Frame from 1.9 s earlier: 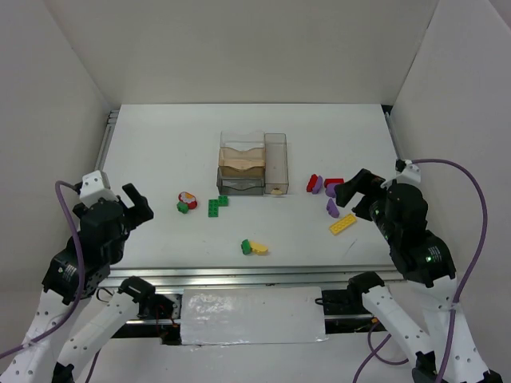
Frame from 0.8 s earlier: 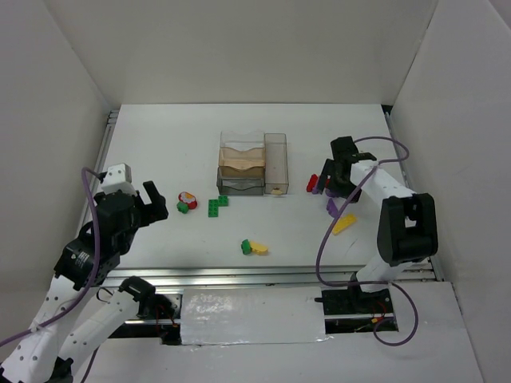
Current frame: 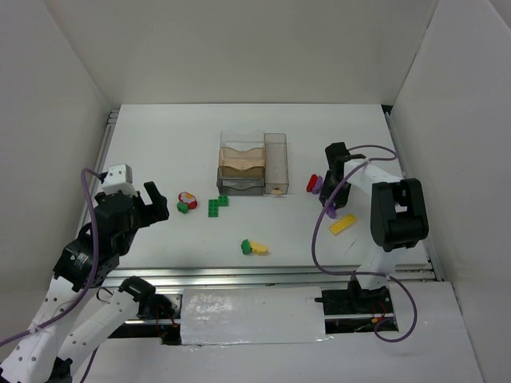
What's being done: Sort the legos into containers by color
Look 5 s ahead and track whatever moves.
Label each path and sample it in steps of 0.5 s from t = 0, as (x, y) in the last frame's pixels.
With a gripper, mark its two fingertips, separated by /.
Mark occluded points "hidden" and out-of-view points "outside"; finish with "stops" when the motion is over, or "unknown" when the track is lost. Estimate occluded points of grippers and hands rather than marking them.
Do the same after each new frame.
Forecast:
purple lego brick: (331, 209) (313, 204) (270, 152) (280, 164) (281, 166) (281, 166) (281, 166) hidden (281, 166) (281, 166) hidden
purple curved lego brick: (318, 185) hidden (318, 185) (318, 185) (318, 185) (317, 185) (315, 186) hidden (229, 197) stops
red curved lego brick: (311, 183) hidden (311, 183) (311, 183) (311, 183) (311, 183) hidden (255, 181) (233, 195) (223, 199) (220, 199)
robot's left gripper: (135, 203)/(165, 198) (134, 203)/(165, 198) (134, 203)/(165, 197) (136, 203)/(166, 198) (136, 203)/(167, 198) (137, 203)/(167, 198) (138, 203)/(168, 198) (176, 193)/(200, 189) (207, 195)/(222, 192) (217, 198)/(226, 197) (218, 196)/(224, 196)
robot's right gripper: (325, 206)/(334, 208) (310, 197)/(316, 199) (265, 144)/(271, 146) (261, 146)/(274, 148) (293, 166)/(309, 171) (309, 174)/(325, 180) (308, 184)/(320, 188) (251, 191)/(264, 187) (224, 210)/(236, 201) (220, 204)/(232, 195) (214, 208)/(233, 194)

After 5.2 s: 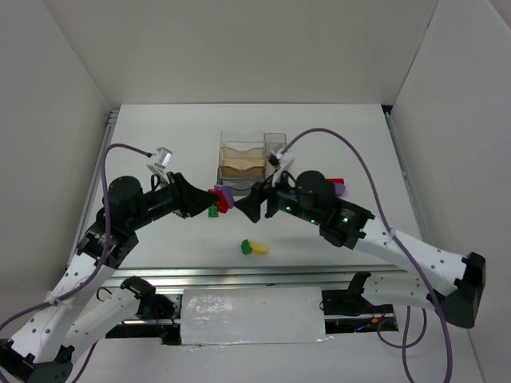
purple curved lego brick: (226, 195) (231, 217) (234, 223) (246, 210) (260, 195) (273, 181) stops
red curved lego brick: (219, 200) (223, 221) (225, 226) (215, 220) (203, 211) (193, 204) (206, 198) (226, 176) (239, 166) (242, 173) (244, 183)
robot's left gripper: (213, 196)/(219, 197) (221, 216)/(222, 223) (223, 219)/(224, 227) (210, 211)/(214, 219) (191, 201)/(198, 206) (189, 199)/(197, 202) (196, 195)/(205, 196) (221, 167)/(230, 167) (232, 161)/(241, 160) (231, 163)/(245, 162) (197, 153)/(222, 145)
robot's right gripper: (234, 203)/(249, 190) (241, 227)/(242, 209) (230, 225)/(229, 215) (251, 192)/(255, 186) (270, 151)/(278, 152) (271, 152)/(290, 154) (278, 186)/(296, 187) (297, 181)/(318, 184) (294, 192)/(314, 194) (294, 195)/(314, 197) (263, 217)/(284, 214)

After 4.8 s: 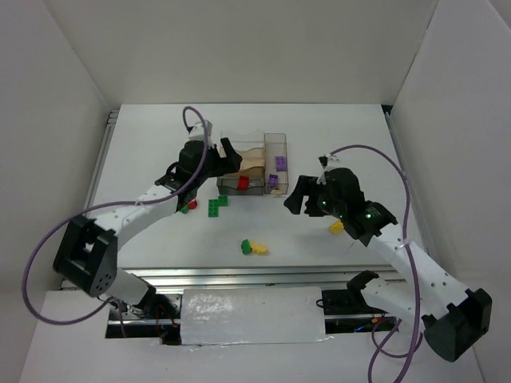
green rounded lego brick: (246, 247) (246, 247) (246, 247) (246, 247) hidden (248, 158) (253, 163) hidden (255, 165) stops
robot's left gripper: (217, 160)/(240, 157) (160, 183)/(186, 173) (139, 204)/(169, 198) stops
robot's right gripper: (285, 202)/(305, 203) (238, 238)/(257, 232) (237, 244)/(250, 240) (239, 245)/(246, 243) (235, 239)/(239, 237) (247, 144)/(251, 144) (250, 144)/(260, 145) (236, 167)/(255, 165) (212, 206)/(230, 202) (216, 198)/(232, 196) (219, 201)/(231, 199)

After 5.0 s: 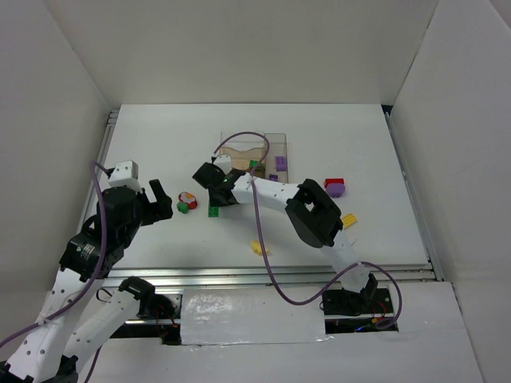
robot's left gripper: (140, 204)/(170, 198) (140, 203)/(170, 198) (140, 203)/(170, 198) (156, 205)/(183, 200) (183, 205)/(208, 200) (206, 205)/(228, 204) (208, 209)/(225, 208) (214, 207)/(224, 206) (230, 156)/(240, 157) (233, 138)/(241, 143) (242, 159)/(248, 166)
robot's right gripper: (219, 201)/(230, 199) (225, 205)/(233, 204) (237, 178)/(246, 178) (249, 151)/(258, 152) (248, 154)/(267, 155) (273, 164)/(293, 166) (276, 173)/(297, 175) (278, 174)/(299, 176) (280, 175)/(301, 177) (284, 179)/(305, 180) (287, 180)/(308, 181)

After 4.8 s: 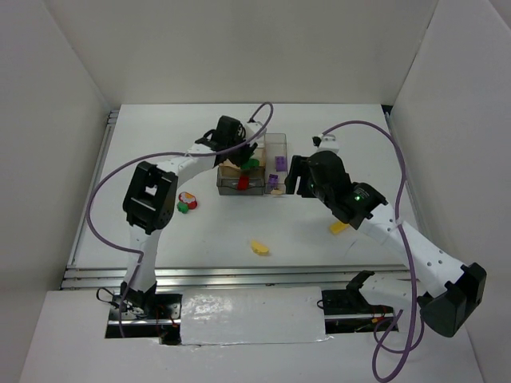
red lego with flower print: (188, 200) (188, 200) (188, 200) hidden hidden hidden (193, 192) (193, 192) (193, 190) (219, 190) (236, 198)
robot's left gripper: (241, 153)/(247, 159) (233, 149)/(249, 165) (175, 136)/(202, 132) (169, 212)/(193, 205) (177, 204)/(195, 200) (177, 208)/(198, 205) (183, 203)/(193, 202) (180, 204)/(194, 202) (182, 199)/(192, 198) (208, 196)/(218, 197) (228, 206)/(236, 212)
robot's right gripper: (287, 180)/(308, 181) (287, 180)/(308, 181) (285, 184)/(306, 184) (276, 190)/(296, 190) (273, 191)/(294, 191) (273, 192)/(293, 191) (273, 192)/(293, 191) (271, 193)/(291, 192) (271, 193)/(291, 192) (262, 189)/(281, 190) (224, 192)/(241, 192)

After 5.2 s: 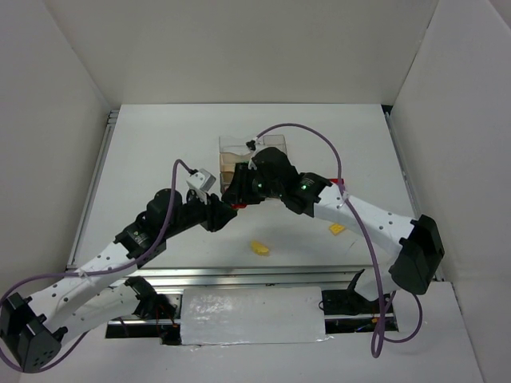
red curved lego brick: hidden hidden (245, 188) (242, 187) (233, 187) (232, 187) (232, 187) hidden (232, 187) stops
red lego with flower print: (238, 201) (248, 190) (259, 175) (255, 179) (254, 187) stops
small green lego brick: hidden hidden (217, 198) (208, 189) hidden hidden hidden hidden (227, 168) stops
robot's left gripper: (228, 205)/(236, 211) (227, 203)/(236, 209) (205, 197)/(216, 198) (201, 190)/(213, 190) (210, 174)/(221, 173) (231, 161)/(242, 161) (220, 164)/(245, 164) (244, 216)/(269, 227) (244, 232)/(267, 245) (248, 236)/(272, 248) (248, 241)/(271, 253)
robot's right gripper: (223, 198)/(231, 198) (242, 182)/(250, 184) (245, 167)/(253, 169) (247, 174)/(262, 176) (264, 163)/(283, 168) (295, 159)/(315, 165) (298, 171)/(318, 175) (307, 180)/(327, 183) (301, 190)/(321, 192) stops

